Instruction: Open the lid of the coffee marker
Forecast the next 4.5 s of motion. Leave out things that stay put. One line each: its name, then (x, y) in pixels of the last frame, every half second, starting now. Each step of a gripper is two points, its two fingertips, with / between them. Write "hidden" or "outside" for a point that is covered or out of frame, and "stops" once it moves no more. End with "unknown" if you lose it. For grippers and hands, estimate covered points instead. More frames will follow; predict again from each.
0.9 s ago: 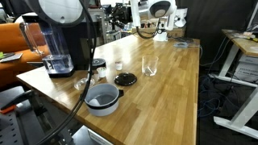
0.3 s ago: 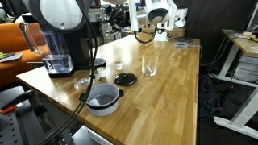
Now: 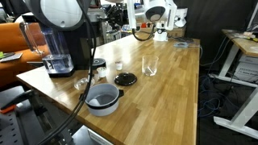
black coffee maker lid with silver handle: (86, 14) (86, 14) (84, 11) (81, 7) (77, 6) (73, 6) (72, 6) stops
gripper: (101, 21)/(101, 21) (101, 19)/(101, 19) (97, 10)/(97, 10) outside outside outside outside outside outside outside

